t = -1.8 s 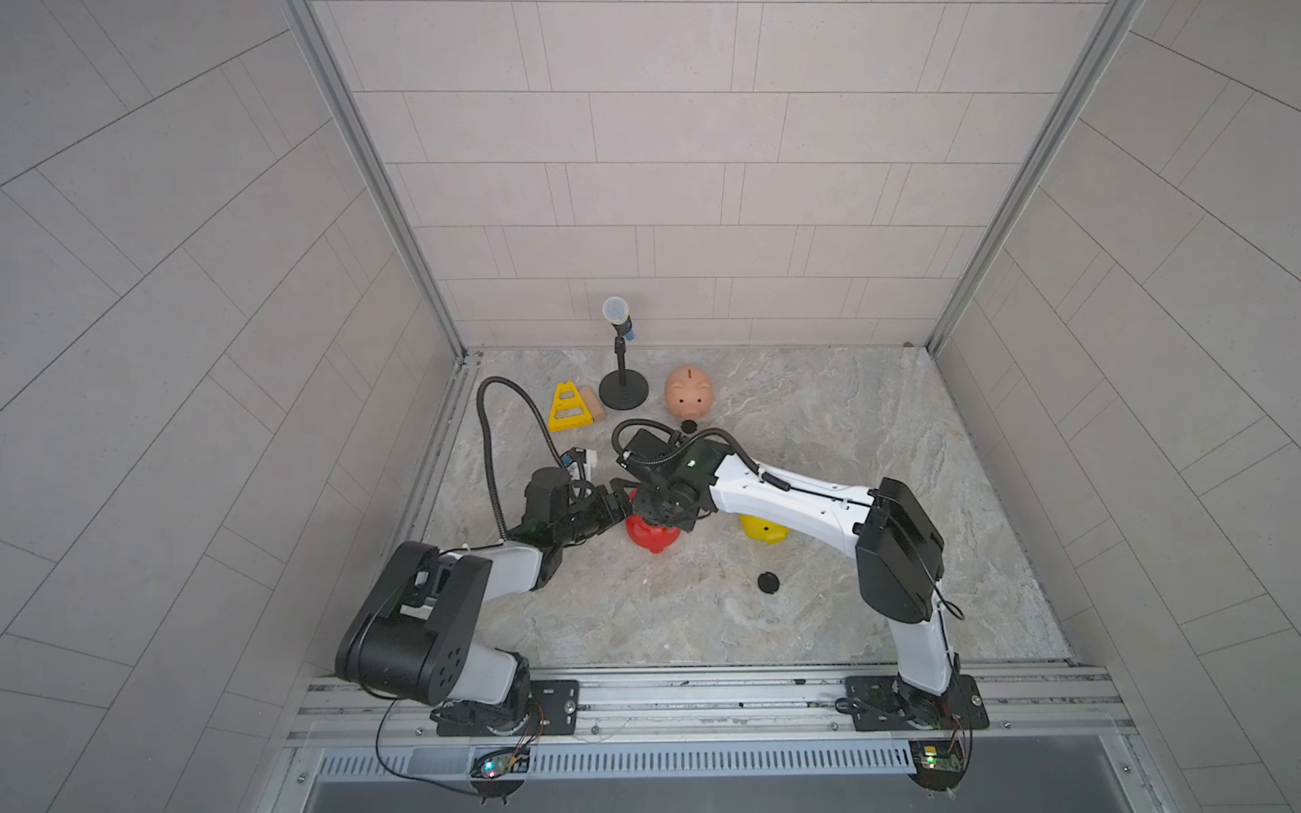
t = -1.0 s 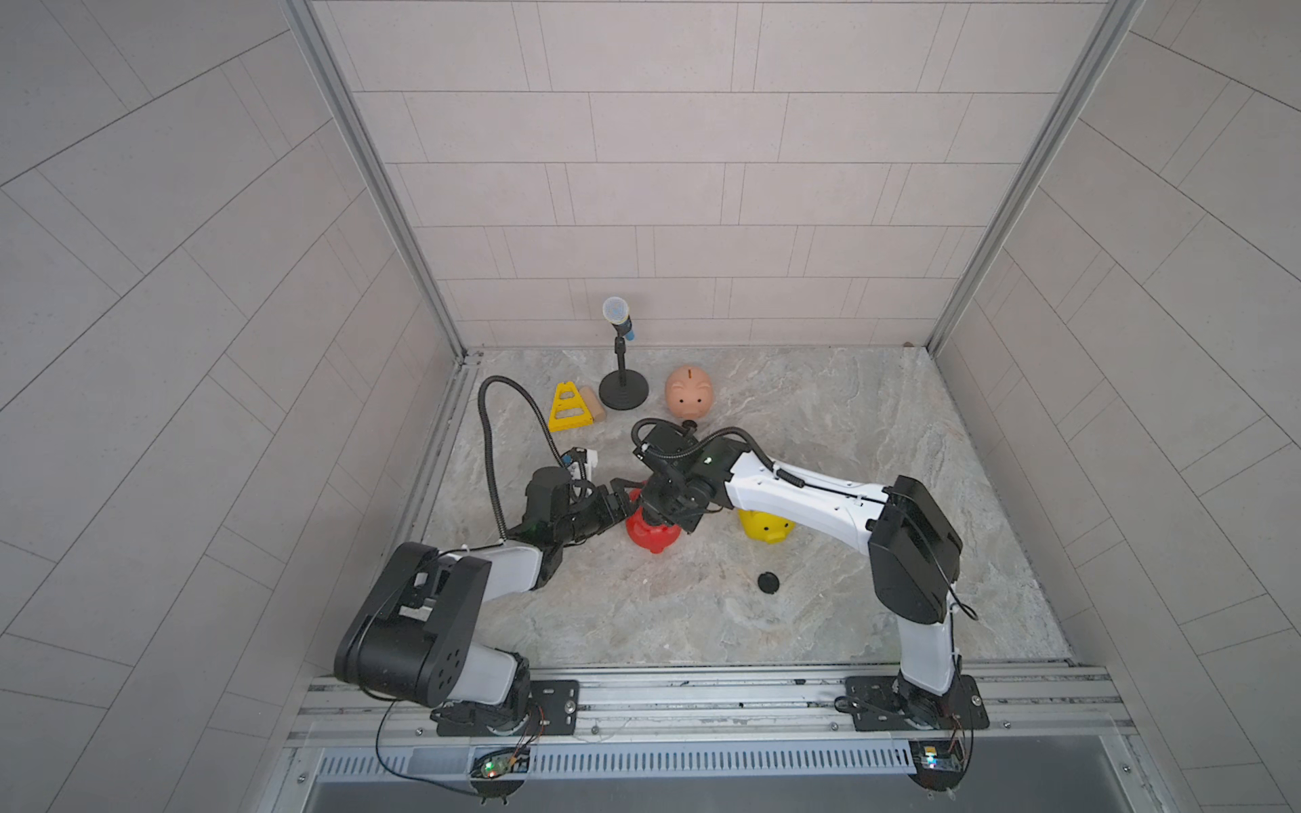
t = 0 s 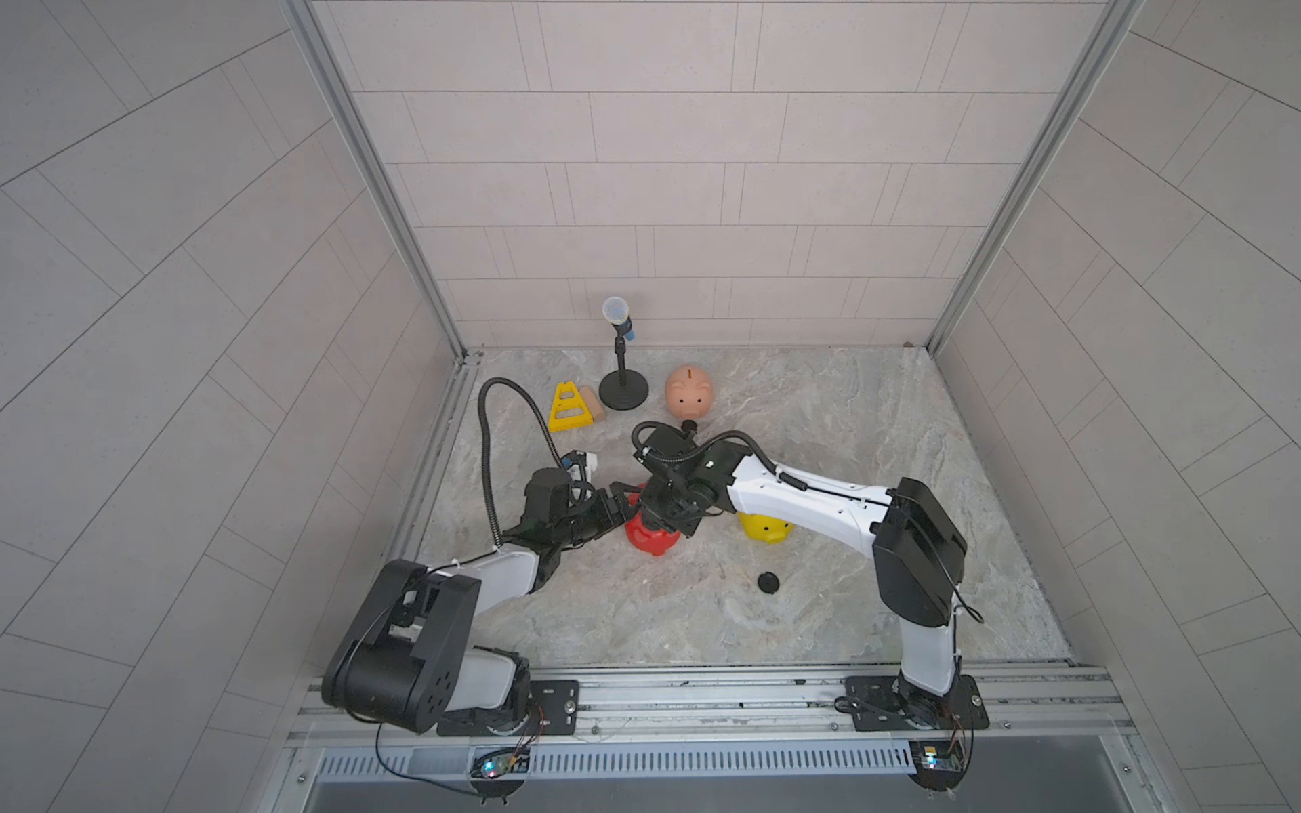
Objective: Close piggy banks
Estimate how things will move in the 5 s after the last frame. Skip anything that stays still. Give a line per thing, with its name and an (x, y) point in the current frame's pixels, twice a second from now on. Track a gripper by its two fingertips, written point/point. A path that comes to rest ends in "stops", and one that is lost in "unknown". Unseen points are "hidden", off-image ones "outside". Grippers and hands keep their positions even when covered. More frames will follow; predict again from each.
pink piggy bank: (689, 392) (689, 392) (689, 392) (689, 392) (689, 392) (689, 392) (690, 393) (691, 394) (692, 398) (695, 416) (698, 434)
black round plug: (689, 427) hidden hidden (689, 427) (689, 427) (689, 427) (689, 427) (689, 427) (690, 430) (694, 447) (698, 463)
left gripper: (634, 514)/(640, 490) (638, 514)/(645, 494) (638, 508)/(646, 491) (633, 472)/(639, 455) (657, 426)/(661, 413) (694, 391)/(695, 379) (709, 384)/(702, 376) (716, 384)/(703, 380) (716, 391)/(704, 388) (721, 407)/(706, 405) (726, 423)/(708, 422)
right gripper: (648, 516)/(661, 522) (662, 503)/(673, 510) (684, 482)/(693, 490) (731, 434)/(737, 443) (741, 402)/(745, 408) (757, 430)/(763, 436) (765, 436)/(770, 442) (768, 437)/(772, 443) (767, 438)/(771, 444) (770, 443)/(774, 449) (773, 447)/(777, 453)

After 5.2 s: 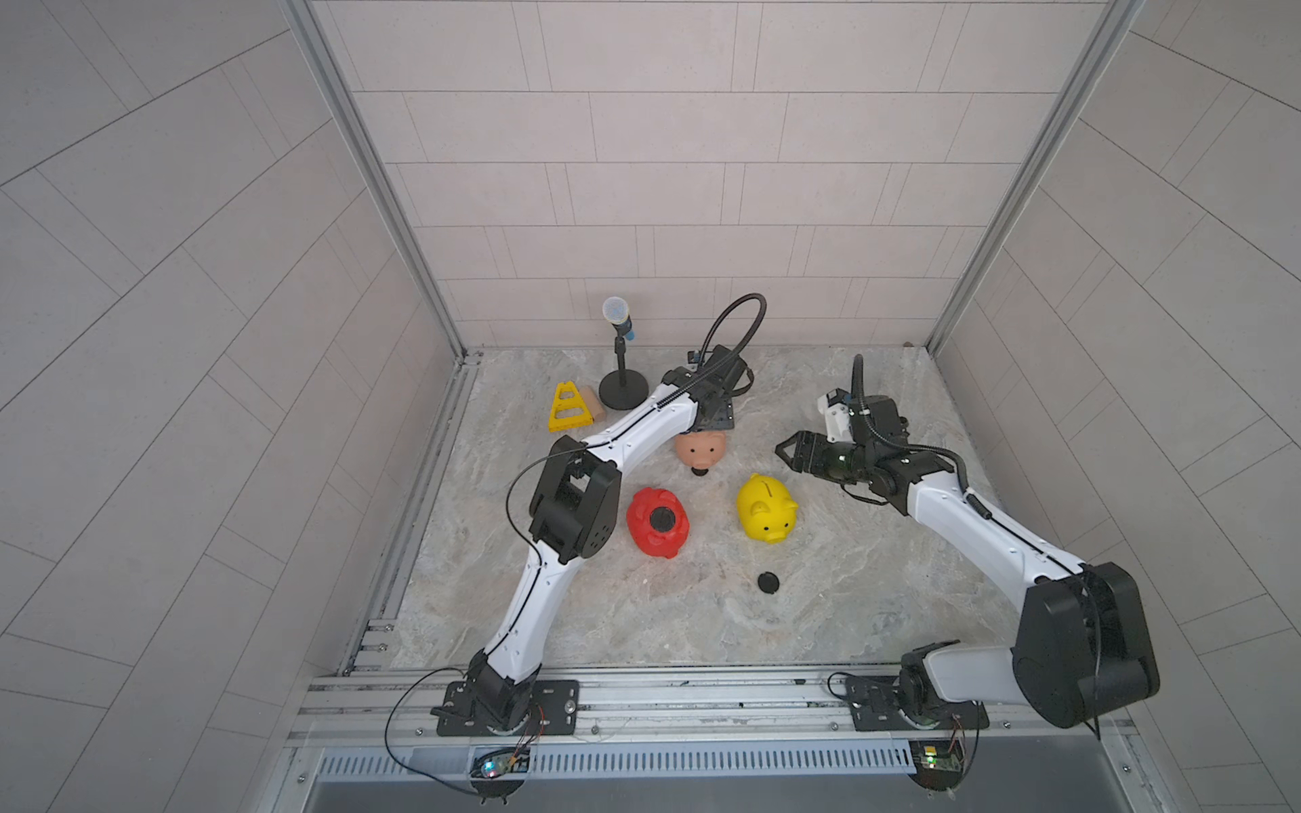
left gripper: (728, 429)/(709, 429) (731, 433)/(712, 433) (724, 440)/(713, 432) (707, 447)/(707, 429) (698, 449)/(700, 435) (698, 449)/(701, 437) (697, 445)/(699, 433) (696, 445)/(699, 435) (695, 445)/(699, 435) (692, 442)/(697, 435) (685, 440)/(689, 434)
right gripper: (774, 449)/(779, 455) (777, 450)/(781, 456) (774, 444)/(779, 450) (759, 433)/(764, 438) (744, 424)/(748, 429) stops

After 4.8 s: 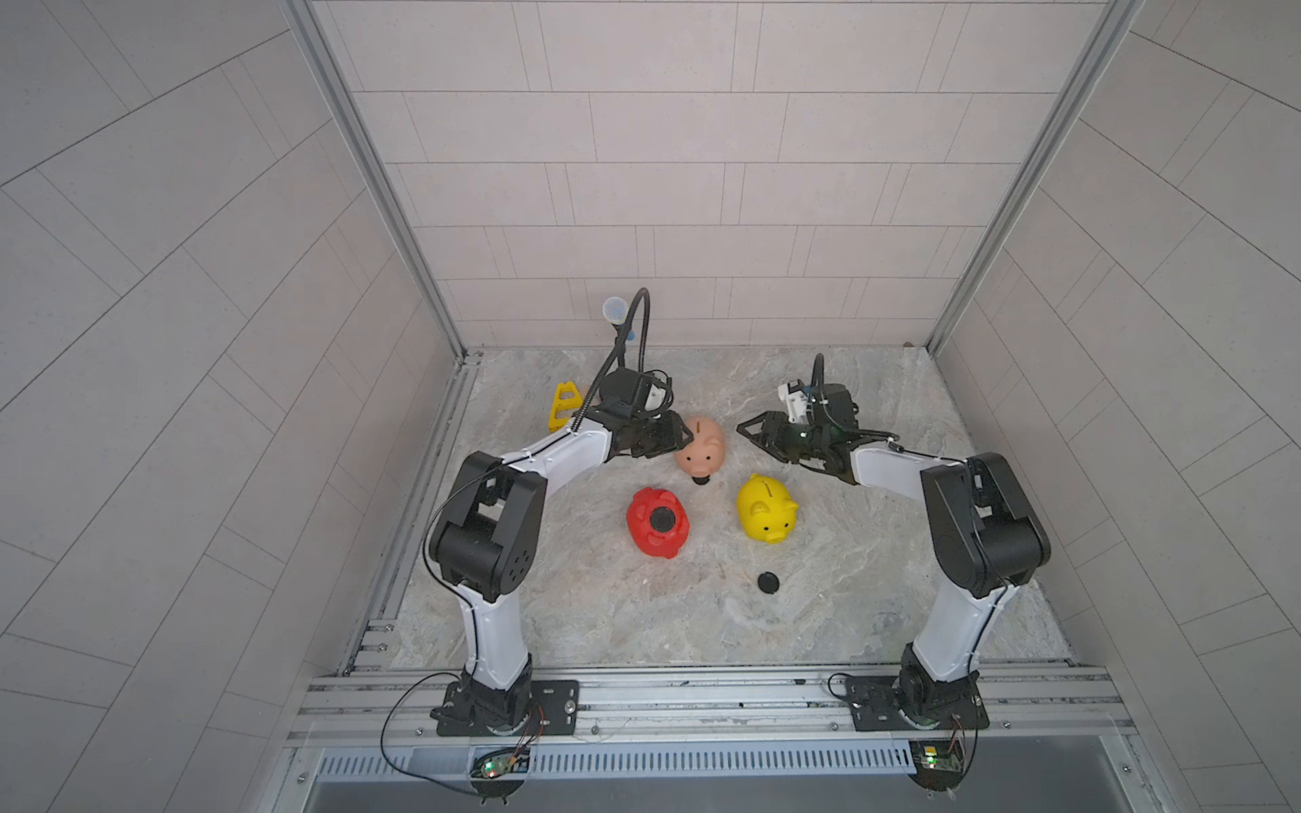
left gripper: (689, 441)/(693, 435) (679, 439)/(683, 433) (669, 438)/(672, 433) (661, 441)/(663, 437) (660, 441)/(662, 436) (659, 438)/(662, 432) stops
right gripper: (736, 427)/(740, 431) (735, 427)/(739, 432) (734, 428)/(738, 434) (733, 430)/(737, 435) (726, 430)/(730, 434) (709, 427)/(713, 432) (697, 429)/(701, 434) (692, 434)/(696, 439) (688, 435)/(692, 441) (684, 433)/(688, 440) (677, 433)/(681, 439)

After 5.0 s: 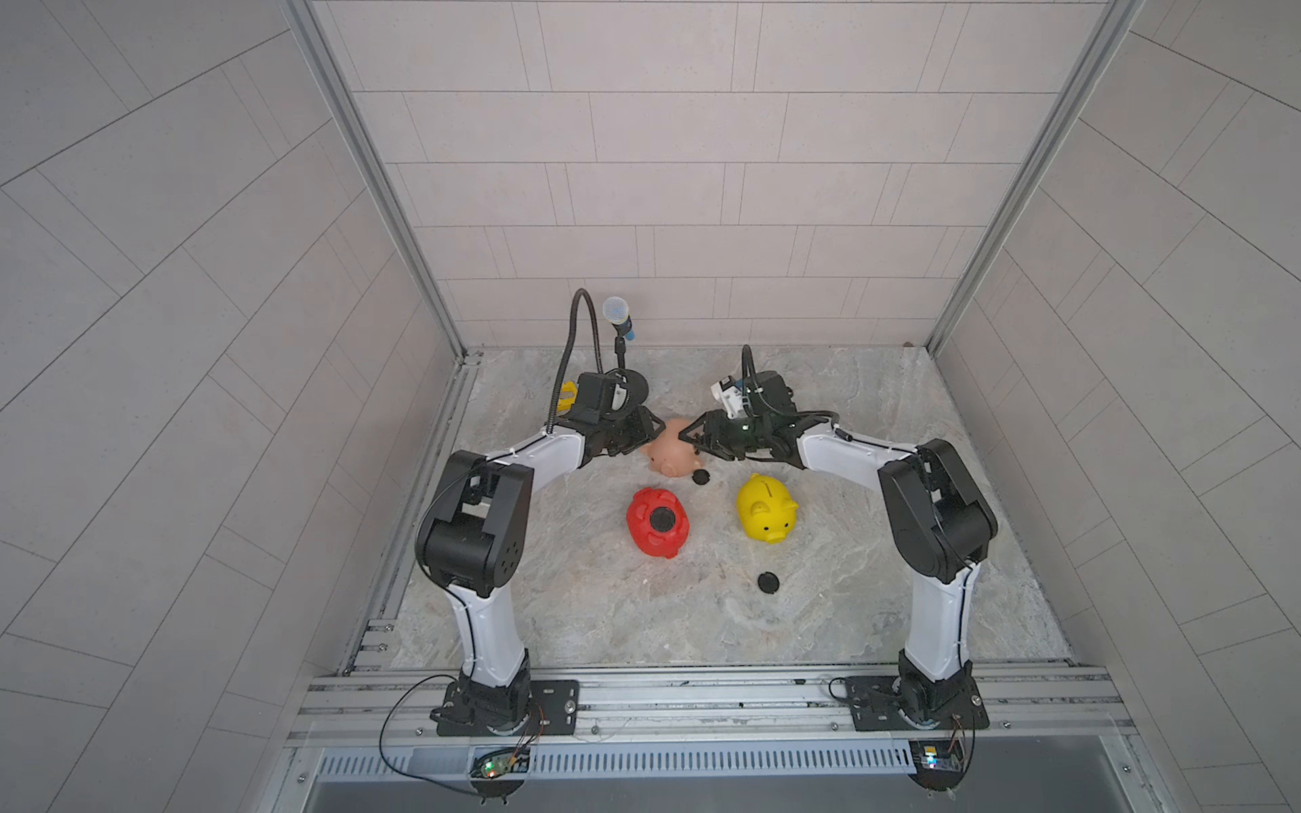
left gripper: (663, 429)/(665, 423) (663, 445)/(667, 441) (663, 445)/(667, 441) (661, 445)/(665, 439) (657, 443)/(661, 437) (653, 445)/(656, 439) (648, 447)/(653, 441) (634, 447)/(636, 439) stops
right gripper: (677, 433)/(681, 439) (663, 425)/(667, 431) (663, 419)/(667, 423) (690, 437)/(696, 443) (698, 469)/(705, 476) (690, 489)/(697, 495) (683, 496)/(691, 502) (677, 498)/(685, 504) (672, 498)/(680, 504) (660, 492)/(668, 499) (647, 485)/(655, 493)

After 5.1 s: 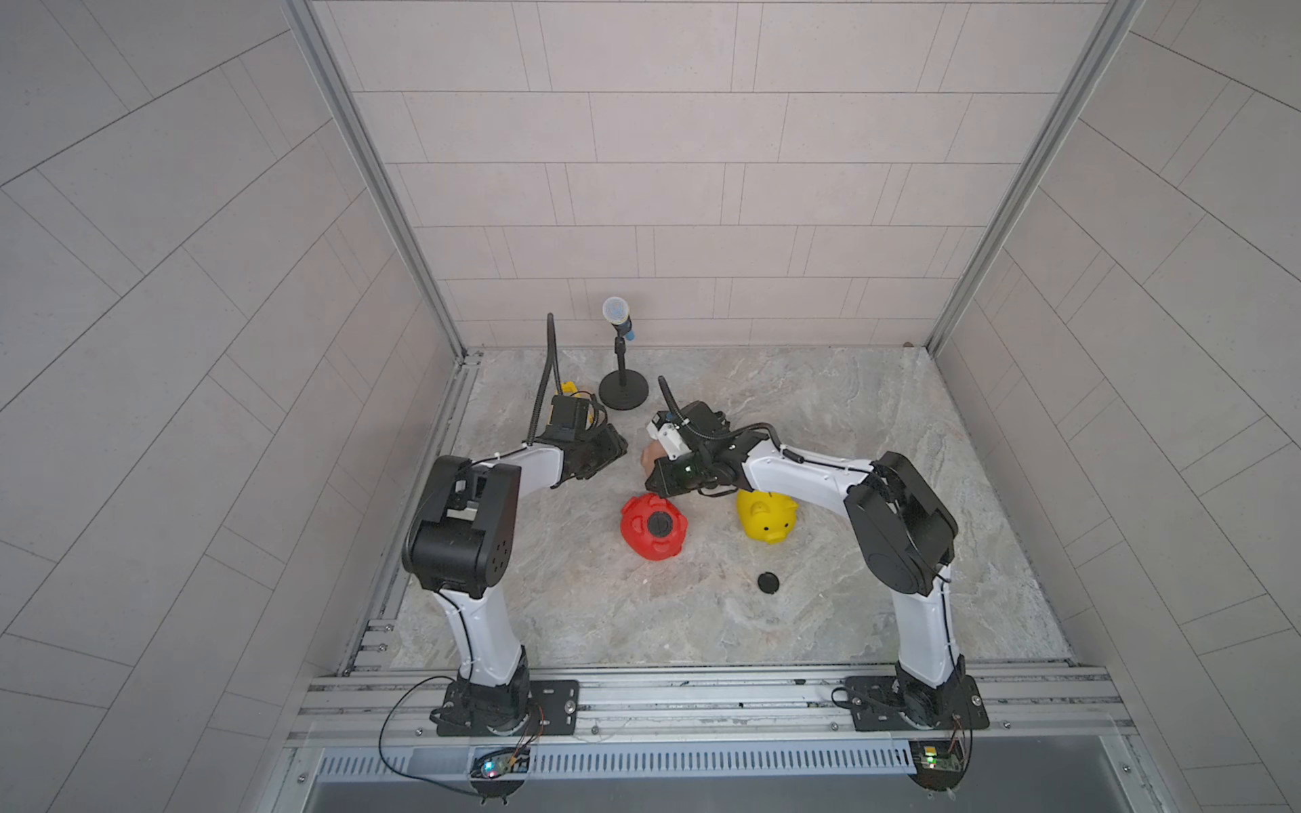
left gripper: (624, 451)/(626, 443) (622, 448)/(625, 440) (622, 448)/(626, 440) (631, 461)/(635, 453) (640, 474)/(644, 465) (639, 475)/(643, 467) (641, 469)/(645, 462) (646, 459)/(648, 453) (642, 457)/(645, 450) (640, 470)/(643, 461) (643, 482)/(645, 472)
right gripper: (644, 484)/(653, 492) (655, 456)/(662, 463) (664, 431)/(670, 437) (673, 423)/(679, 429) (681, 415)/(687, 421) (681, 421)/(687, 427) (682, 426)/(688, 432) stops

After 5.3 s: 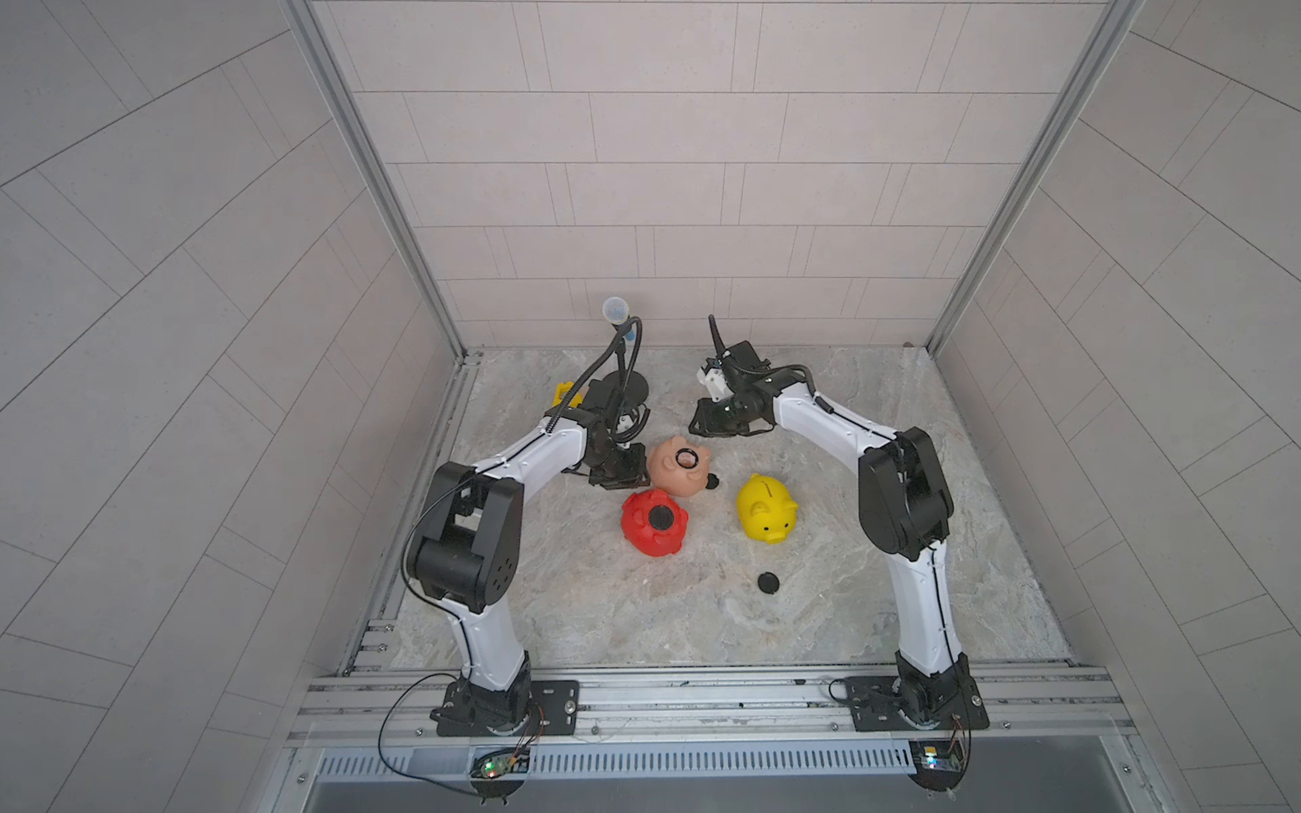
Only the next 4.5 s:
left gripper: (646, 486)/(648, 476) (649, 482)/(651, 473) (651, 477)/(654, 469) (653, 463)/(657, 457) (649, 454)/(653, 448) (640, 465)/(642, 457) (654, 480)/(657, 472) (657, 476)/(661, 468) (659, 469)/(661, 461) (659, 462)/(661, 455)
right gripper: (689, 429)/(695, 435) (689, 429)/(695, 435) (689, 429)/(695, 435) (693, 431)/(699, 437) (701, 430)/(707, 437) (709, 427)/(716, 435) (709, 430)/(716, 436) (709, 434)/(716, 440) (711, 440)/(717, 446) (713, 448)/(720, 454)

